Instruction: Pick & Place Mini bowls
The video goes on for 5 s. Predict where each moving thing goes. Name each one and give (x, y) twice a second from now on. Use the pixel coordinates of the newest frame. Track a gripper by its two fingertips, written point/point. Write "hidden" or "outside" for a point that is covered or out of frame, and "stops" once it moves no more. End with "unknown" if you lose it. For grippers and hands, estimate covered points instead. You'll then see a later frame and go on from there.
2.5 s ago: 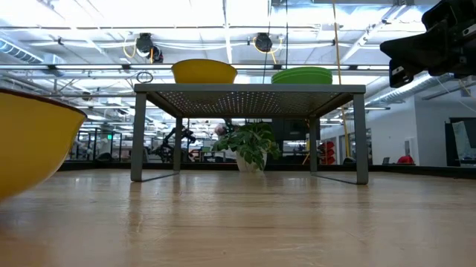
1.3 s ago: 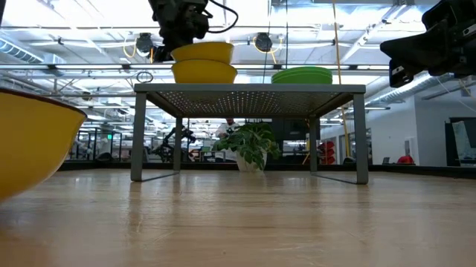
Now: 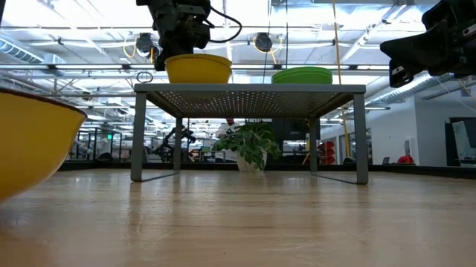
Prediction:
yellow bowl with dark rim: (33, 143) (33, 143) (33, 143) (33, 143) (33, 143) (33, 143) (30, 139) (24, 134) (22, 142) stops
robot's left gripper: (188, 80)/(190, 76) (197, 65)/(200, 61) outside outside (28, 70)/(5, 46) (1, 111)/outside outside (13, 157)/outside (8, 159)/outside outside (0, 156)/outside

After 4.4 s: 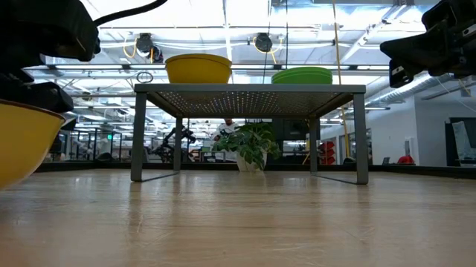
yellow bowl with dark rim: (22, 142) (22, 142) (17, 139) (3, 116) hidden hidden (203, 8) (204, 41) (202, 50) (200, 59) (199, 64)
robot's left gripper: outside (0, 156)/outside outside outside outside outside (197, 7)/(197, 7) (196, 56)/(196, 56) (190, 70)/(190, 69) (184, 70)/(187, 68) (180, 59)/(185, 54)

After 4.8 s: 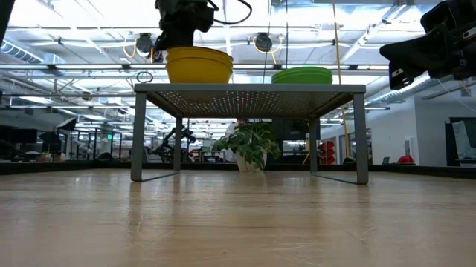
robot's left gripper: (183, 68)/(187, 64) (180, 18)/(183, 10) outside (134, 33)/(129, 24) (130, 69)/(126, 62) (129, 77)/(126, 70) stops

